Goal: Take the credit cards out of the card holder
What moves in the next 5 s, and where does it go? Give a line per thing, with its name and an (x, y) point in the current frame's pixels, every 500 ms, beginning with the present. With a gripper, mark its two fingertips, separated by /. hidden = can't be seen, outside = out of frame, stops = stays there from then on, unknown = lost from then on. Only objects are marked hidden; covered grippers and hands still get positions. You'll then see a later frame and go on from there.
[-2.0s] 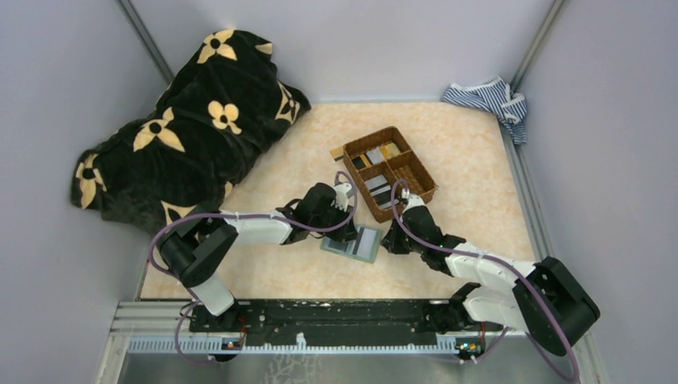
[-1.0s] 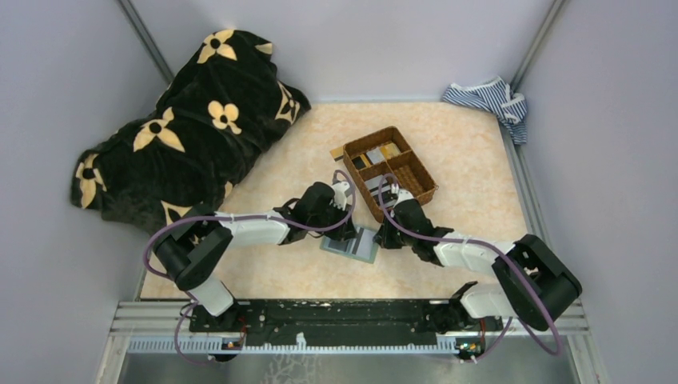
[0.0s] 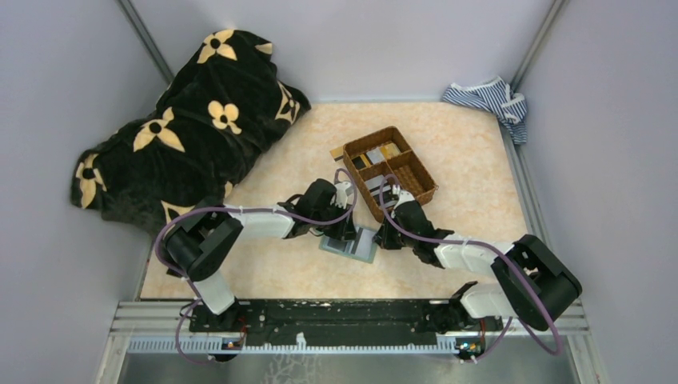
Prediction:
robot's left gripper: (352, 235)/(356, 236) (355, 238)/(359, 240) (355, 243)/(357, 244) (356, 243)/(357, 243) (357, 242)/(358, 242) (358, 244)/(359, 244) (358, 246)/(358, 246) (352, 245)/(352, 245) (346, 249)/(346, 249) (340, 251)/(340, 251) (331, 250)/(331, 250)

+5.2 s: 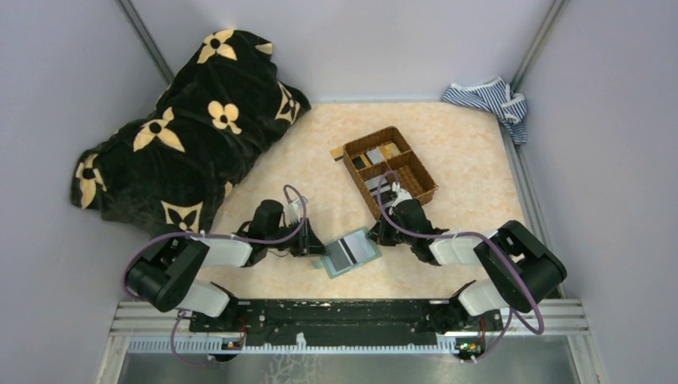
green card holder: (350, 252) (355, 251) (361, 248) (365, 246) (368, 245) (367, 245) stops
white card with black stripe: (351, 250) (356, 249) (363, 247) (367, 245) (370, 244) (368, 243) (368, 243) (369, 243) (371, 244) (370, 244) (356, 233)
robot's left gripper: (328, 252)/(330, 252) (338, 254)/(343, 253) (338, 261)/(342, 259) (343, 253)/(347, 252) (353, 235)/(357, 234) (349, 227)/(354, 226) (355, 238)/(361, 237) (357, 243)/(366, 242) (365, 246)/(368, 245) (367, 247)/(367, 247) (352, 244)/(352, 244)
robot's right gripper: (367, 235)/(367, 235) (369, 234)/(369, 234) (381, 231)/(381, 231) (390, 243)/(390, 243) (390, 245)/(390, 245) (387, 244)/(387, 244) stops

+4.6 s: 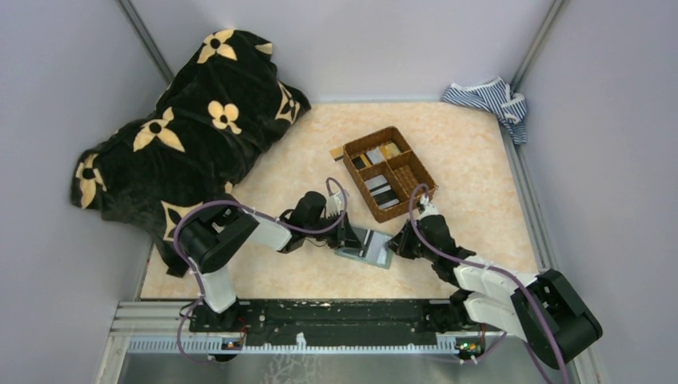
white card with black stripe: (370, 245) (353, 230) (341, 219) (346, 220) (349, 223) (350, 224) (353, 225) (355, 225) (356, 230) (355, 236) (354, 237)
robot's left gripper: (365, 248)/(365, 248) (346, 241)/(346, 241) (333, 224)/(333, 224) (337, 225)/(337, 225) (339, 226)/(339, 226) (341, 228)/(341, 228) (346, 229)/(346, 229) (348, 230)/(348, 230) (348, 232)/(348, 232) (347, 243)/(347, 243) (346, 242)/(346, 242)
robot's right gripper: (387, 244)/(387, 244) (383, 243)/(383, 243) (383, 238)/(383, 238) (368, 217)/(374, 216) (363, 221)/(369, 219) (361, 221)/(366, 218) (358, 221)/(362, 219) (361, 219)/(361, 219) (362, 220)/(363, 220) (357, 217)/(362, 214) (364, 215)/(369, 212)

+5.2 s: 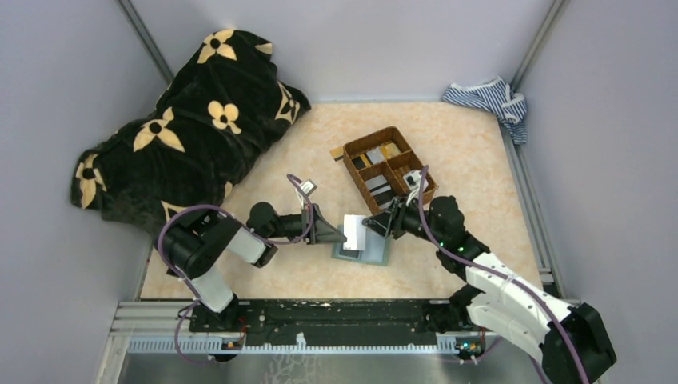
white card with black stripe: (355, 232) (358, 225) (365, 208) (369, 197) (372, 196) (370, 197) (360, 199) (357, 196) stops
wicker basket with compartments: (389, 173) (389, 173) (389, 173) (388, 176) (388, 179) (385, 186) (377, 189) stops
robot's left gripper: (347, 238)/(347, 238) (351, 231)/(351, 231) (347, 236)/(347, 235) (339, 244)/(341, 243) (336, 246)/(338, 245) (337, 247)/(338, 246) (337, 248)/(338, 247) (339, 245)/(340, 244) (337, 240)/(337, 239) stops
robot's right gripper: (363, 220)/(368, 217) (363, 225)/(365, 223) (368, 210)/(368, 210) (379, 160)/(379, 160) (386, 200)/(386, 200) (367, 211)/(367, 211) (351, 205)/(351, 205) (351, 194)/(351, 194) (350, 185)/(350, 185) (356, 181)/(356, 181) (361, 190)/(361, 190)

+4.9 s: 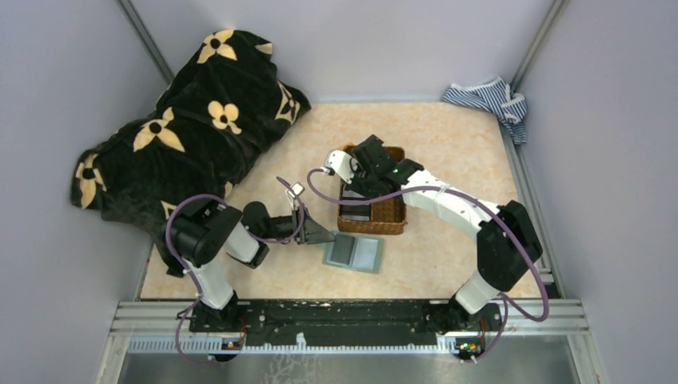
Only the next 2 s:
robot's left gripper: (335, 237)/(335, 236) (333, 237)/(333, 235) (332, 237)/(332, 235) (332, 237)/(332, 236) (330, 225)/(333, 224)
robot's right gripper: (362, 188)/(362, 188) (361, 193)/(361, 193) (360, 189)/(364, 178) (365, 165)/(373, 155) (379, 171)/(397, 164)

